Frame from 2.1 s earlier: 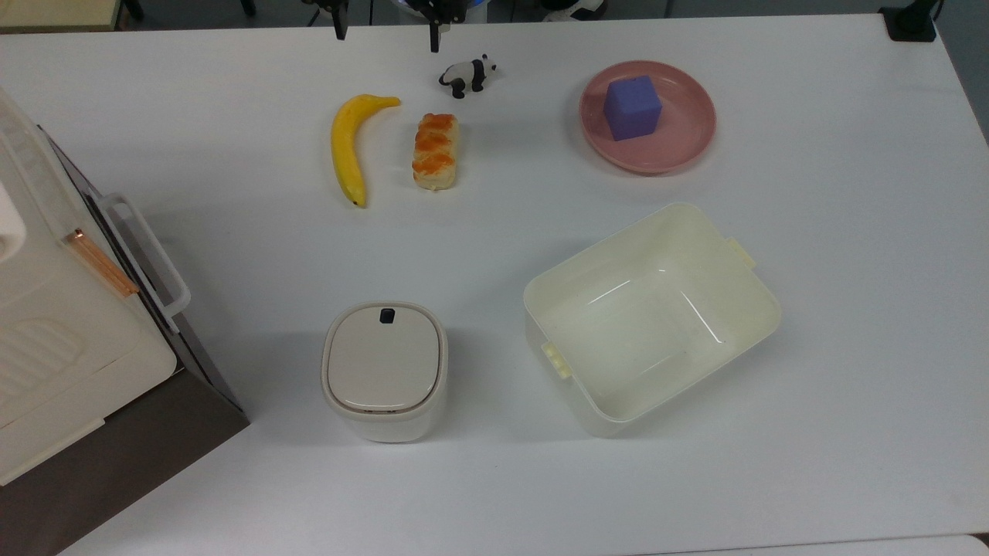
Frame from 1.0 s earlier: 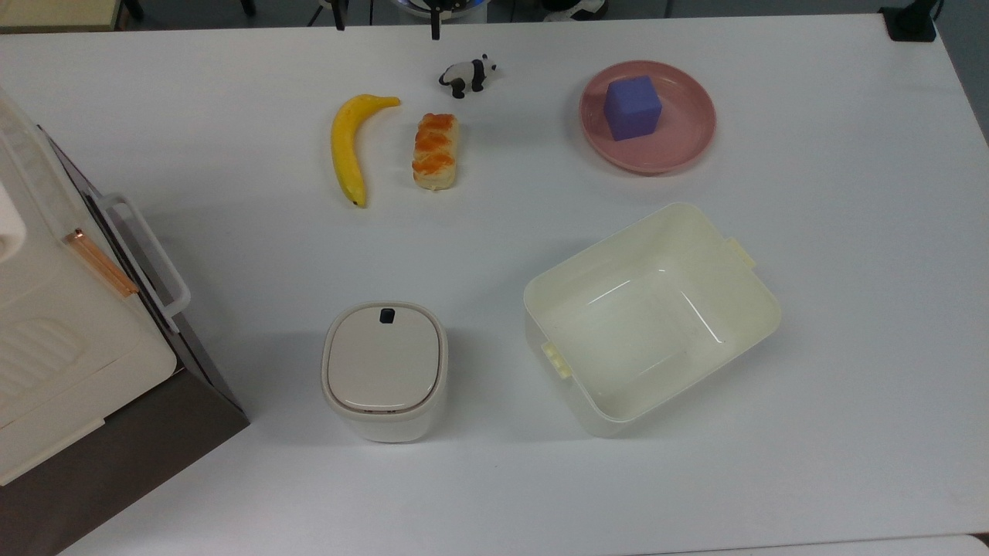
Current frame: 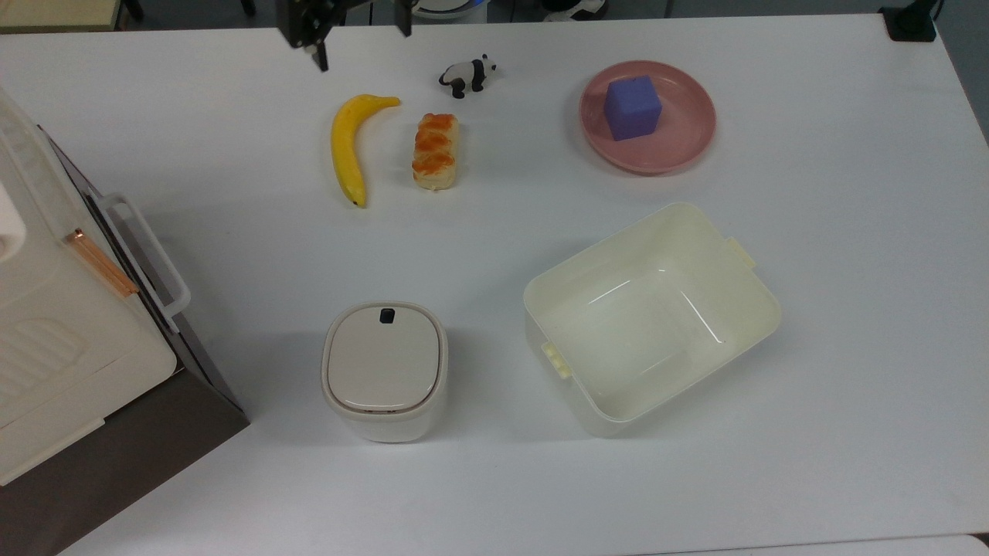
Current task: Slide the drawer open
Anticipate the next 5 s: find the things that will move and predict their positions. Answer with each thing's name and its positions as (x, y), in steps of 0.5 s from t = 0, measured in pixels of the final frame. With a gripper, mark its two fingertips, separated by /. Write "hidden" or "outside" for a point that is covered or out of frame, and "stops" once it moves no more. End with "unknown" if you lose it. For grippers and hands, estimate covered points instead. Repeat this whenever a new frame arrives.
gripper: (320, 65)/(396, 35) (259, 135)/(333, 106) (226, 185)/(298, 161) (193, 210)/(267, 187) (159, 220)/(235, 205) (133, 224)/(212, 217) (128, 239)/(198, 231) (127, 249)/(190, 241) (144, 253)/(169, 250) (150, 253)/(161, 251) (149, 254)/(160, 252)

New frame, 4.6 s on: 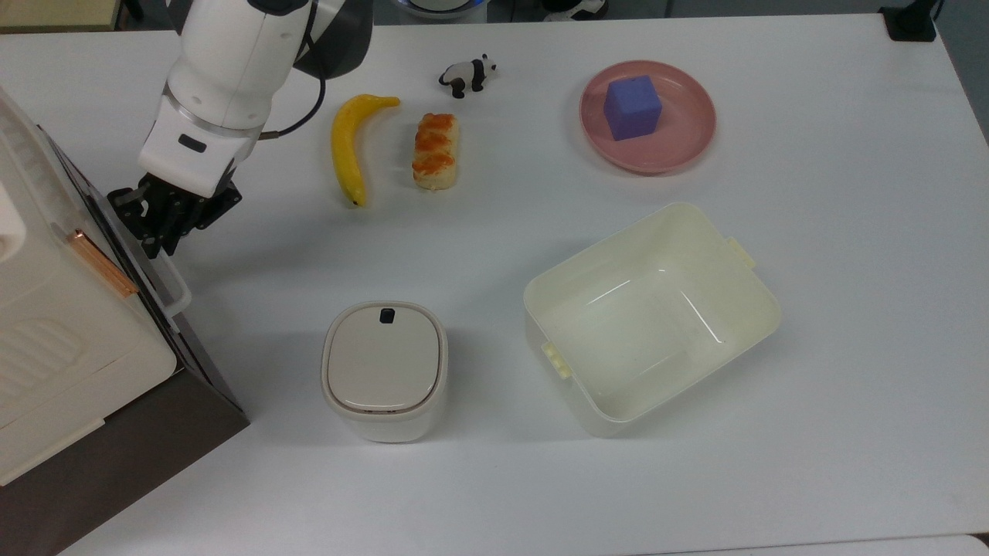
wooden drawer with white handle: (74, 283) (59, 284) (43, 286) (36, 287) (34, 287) (39, 284) (54, 276) (78, 262) (100, 251) stops
dark brown cabinet: (77, 355) (64, 356) (51, 357) stops
cream box with copper handle: (59, 301) (43, 301) (28, 301) (20, 301) stops
gripper: (150, 253)/(161, 252) (146, 254)/(157, 252) (117, 251)/(129, 249) (109, 250)/(120, 248) (107, 249)/(119, 247) (110, 247)/(121, 245) (127, 237)/(138, 235) (154, 224)/(165, 222) (178, 211)/(188, 209) (185, 215)/(213, 209) (238, 200)/(310, 188)

